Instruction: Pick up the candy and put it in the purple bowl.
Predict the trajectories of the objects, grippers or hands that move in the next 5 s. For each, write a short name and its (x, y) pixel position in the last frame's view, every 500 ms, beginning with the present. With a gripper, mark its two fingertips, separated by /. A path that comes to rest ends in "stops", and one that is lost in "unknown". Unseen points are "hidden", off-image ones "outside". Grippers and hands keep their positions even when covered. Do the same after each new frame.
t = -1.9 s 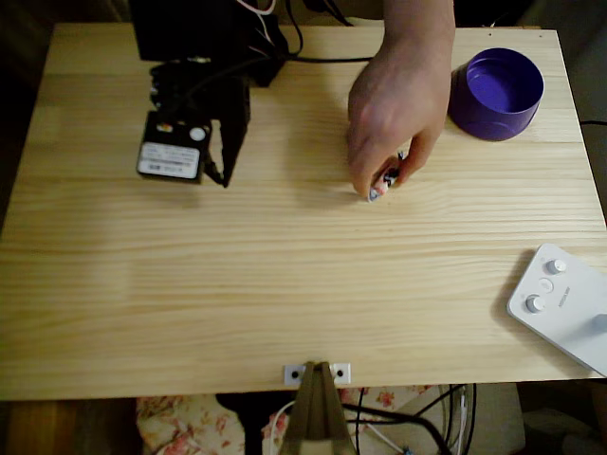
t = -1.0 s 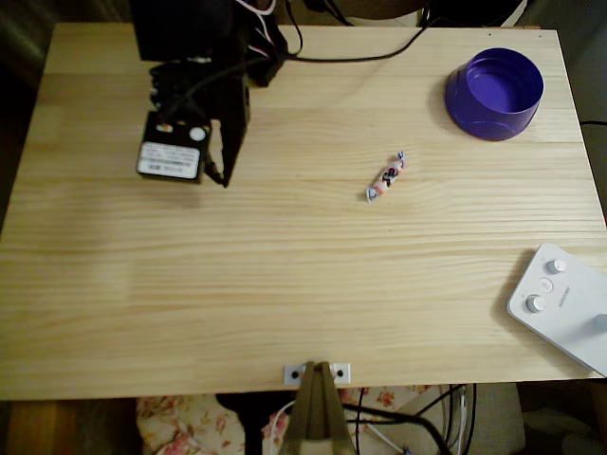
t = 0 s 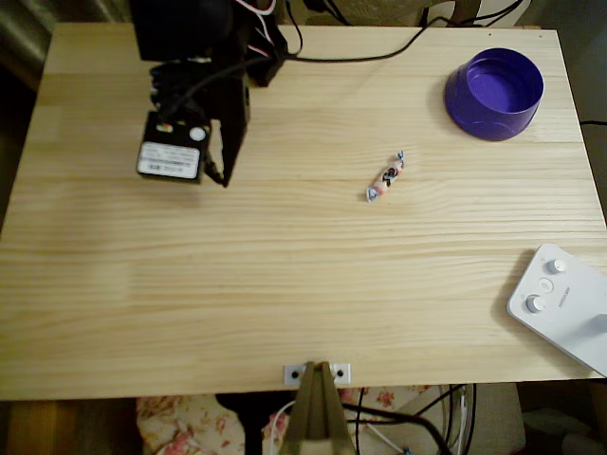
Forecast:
gripper: (226, 186)/(226, 186) (226, 186)/(226, 186) (229, 186)/(229, 186) (230, 186)/(228, 186) (228, 186)/(228, 186) (223, 186)/(222, 186) (223, 186)/(223, 186) (226, 186)/(226, 186) (229, 186)/(228, 186) (234, 185)/(234, 185) (259, 177)/(259, 177)

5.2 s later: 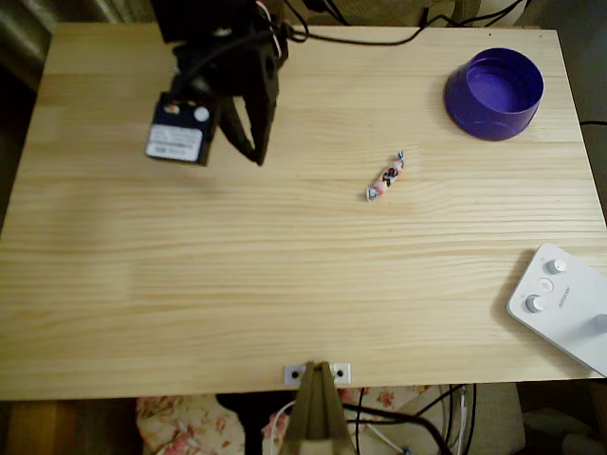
gripper: (259, 166)/(259, 166) (274, 140)/(274, 140) (312, 138)/(312, 137) (356, 132)/(355, 132) (401, 139)/(401, 139) (399, 155)/(398, 155) (402, 165)/(383, 153) (421, 170)/(398, 158) (404, 171)/(383, 159) (408, 173)/(387, 161) (406, 176)/(385, 165)

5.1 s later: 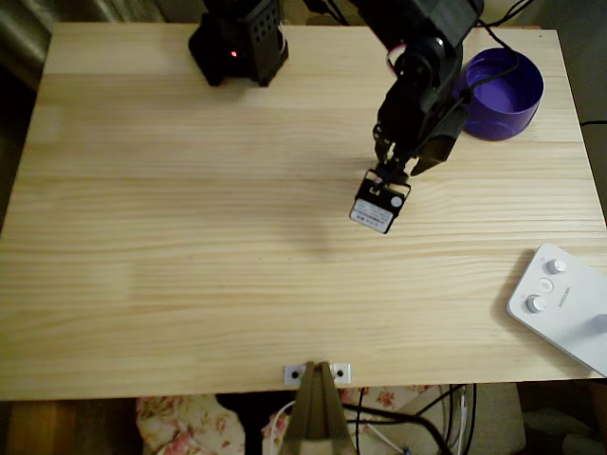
wrapped candy: (386, 176) (386, 176) (386, 176) (386, 175) (386, 174) (387, 158) (427, 138) (485, 83) (525, 14) (536, 16) (554, 25)
gripper: (405, 178)/(384, 166) (403, 180)/(383, 168) (400, 185)/(381, 174) (396, 178)/(387, 172) (390, 172)/(381, 167) (391, 161)/(381, 156) (429, 140)/(417, 139) (473, 83)/(458, 91) (514, 21)/(501, 36) (520, 21)/(513, 34) (560, 16)/(555, 28)

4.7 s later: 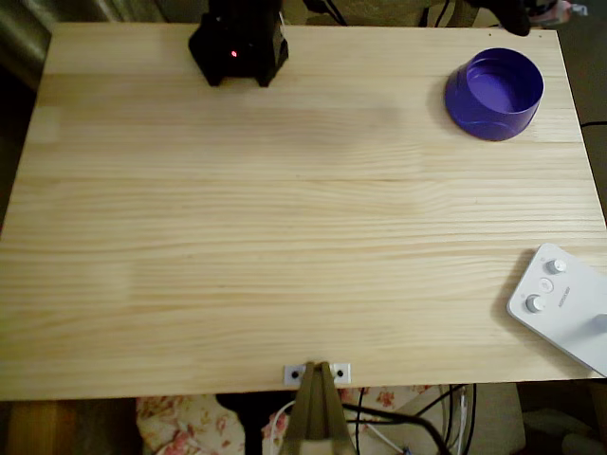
wrapped candy: (551, 13) (556, 32) (492, 92) (488, 94) stops
gripper: (541, 16)/(535, 29) (553, 30)/(548, 42) (550, 33)/(539, 56) (550, 35)/(549, 36) (512, 113)/(511, 114) (370, 165)/(369, 165) (262, 188)/(261, 188) (227, 189)/(226, 189) (222, 186)/(220, 186) stops

